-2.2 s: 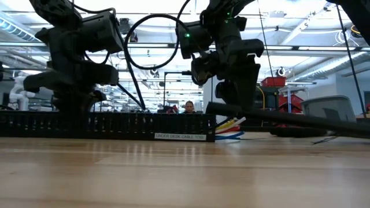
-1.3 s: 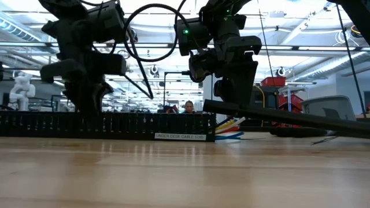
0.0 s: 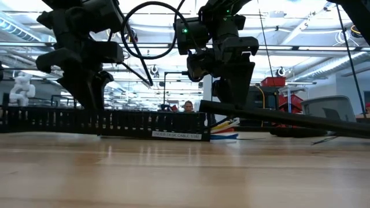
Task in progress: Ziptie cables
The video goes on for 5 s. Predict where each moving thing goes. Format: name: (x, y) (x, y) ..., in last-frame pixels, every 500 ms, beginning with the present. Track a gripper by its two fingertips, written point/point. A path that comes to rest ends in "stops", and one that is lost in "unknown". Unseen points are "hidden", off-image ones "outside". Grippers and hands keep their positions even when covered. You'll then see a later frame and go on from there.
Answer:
robot's left gripper: (101, 112)/(92, 112) (101, 110)/(100, 110) (117, 57)/(117, 57) (110, 88)/(110, 88) (113, 93)/(109, 86) (121, 88)/(112, 77) (126, 100)/(117, 93) (128, 99)/(119, 94) stops
robot's right gripper: (240, 109)/(235, 117) (240, 109)/(235, 117) (240, 109)/(235, 116) (239, 108)/(234, 116) (237, 109)/(232, 116) (235, 109)/(231, 116) (243, 104)/(239, 114) (227, 106)/(226, 115) (231, 113)/(229, 120) (232, 109)/(230, 116) (228, 113)/(226, 117)

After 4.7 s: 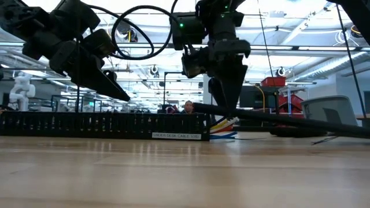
robot's left gripper: (128, 99)/(120, 94) (129, 98)/(120, 93) (129, 98)/(121, 93) (130, 97)/(122, 92) (130, 96)/(122, 92) (136, 86)/(129, 79) (136, 92)/(135, 91) (151, 96)/(151, 95) (169, 97)/(169, 97) (179, 92)/(179, 92) (179, 92)/(179, 92)
robot's right gripper: (232, 110)/(229, 116) (230, 112)/(227, 117) (232, 118)/(229, 122) (232, 118)/(229, 122) (230, 119)/(227, 123) (228, 119)/(225, 123) (226, 119)/(224, 123) (226, 119)/(224, 123) (224, 119)/(222, 123) (223, 119)/(222, 123) (226, 118)/(223, 123)

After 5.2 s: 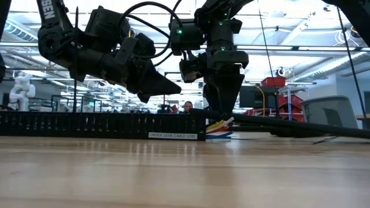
robot's left gripper: (181, 90)/(181, 90) (177, 96)/(177, 96) (193, 100)/(193, 100) (197, 101)/(197, 101) (197, 99)/(197, 99) (196, 99)/(196, 99) (194, 110)/(194, 110) (191, 119)/(191, 119) (194, 114)/(194, 114) (194, 113)/(194, 113) (188, 117)/(188, 117)
robot's right gripper: (227, 118)/(222, 123) (226, 118)/(221, 123) (224, 119)/(220, 123) (228, 119)/(223, 123) (228, 119)/(223, 123) (226, 118)/(221, 123) (225, 119)/(221, 123) (222, 119)/(217, 123) (223, 119)/(218, 123) (222, 119)/(217, 123) (218, 119)/(214, 123)

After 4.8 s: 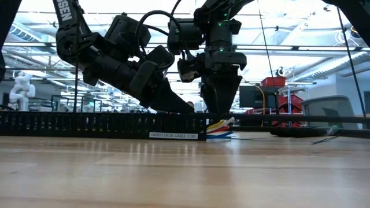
robot's left gripper: (192, 116)/(192, 115) (186, 120)/(186, 120) (186, 121)/(186, 121) (186, 121)/(186, 120) (188, 112)/(188, 109) (183, 114)/(183, 111) (178, 112)/(178, 109) (165, 110)/(162, 106) (160, 115)/(157, 112) (161, 114)/(158, 112) (163, 113)/(160, 111)

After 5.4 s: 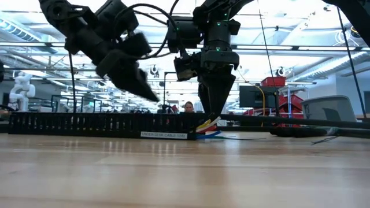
robot's left gripper: (159, 100)/(156, 99) (130, 122)/(124, 123) (117, 132)/(108, 134) (116, 135)/(115, 136) (121, 133)/(120, 133) (130, 127)/(126, 127) (140, 119)/(133, 119) (137, 106)/(130, 102) (133, 93)/(130, 79) (139, 107)/(134, 101) (153, 108)/(149, 106)

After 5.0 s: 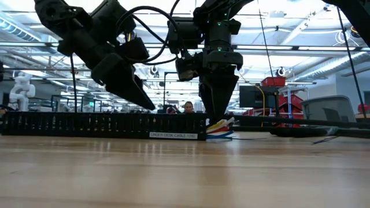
robot's left gripper: (153, 108)/(149, 106) (163, 115)/(160, 114) (173, 114)/(170, 113) (175, 121)/(173, 122) (180, 124)/(177, 125) (182, 130)/(181, 130) (180, 129)/(179, 132) (180, 129)/(179, 132) (181, 128)/(180, 130) (183, 125)/(182, 128) (184, 124)/(184, 126)
robot's right gripper: (218, 119)/(214, 123) (217, 119)/(214, 123) (217, 119)/(214, 123) (217, 119)/(214, 123) (217, 119)/(214, 123) (218, 119)/(215, 123) (219, 119)/(215, 123) (218, 119)/(215, 123) (213, 118)/(210, 123) (208, 118)/(206, 122) (205, 118)/(203, 122)

